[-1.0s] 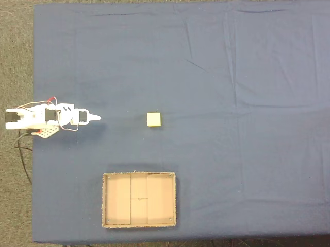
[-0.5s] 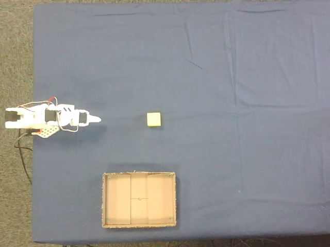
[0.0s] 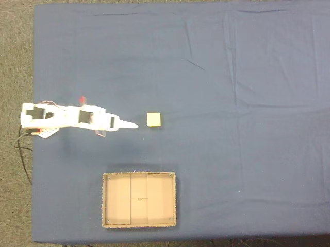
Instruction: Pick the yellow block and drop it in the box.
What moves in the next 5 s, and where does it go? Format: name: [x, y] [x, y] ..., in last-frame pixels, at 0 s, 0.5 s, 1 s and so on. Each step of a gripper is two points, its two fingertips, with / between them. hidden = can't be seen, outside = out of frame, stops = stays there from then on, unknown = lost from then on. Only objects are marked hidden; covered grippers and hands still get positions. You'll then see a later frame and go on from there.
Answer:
yellow block: [154, 119] [154, 119] [153, 120] [144, 129] [129, 168] [127, 208] [131, 209] [136, 211] stops
white robot gripper: [138, 127]/[125, 125] [158, 120]/[140, 120] [163, 118]/[146, 119] [151, 128]/[138, 128] [135, 169]/[123, 164] [125, 195]/[117, 188] [114, 158]/[108, 155] [102, 121]/[100, 121] [101, 117]/[100, 117] stops

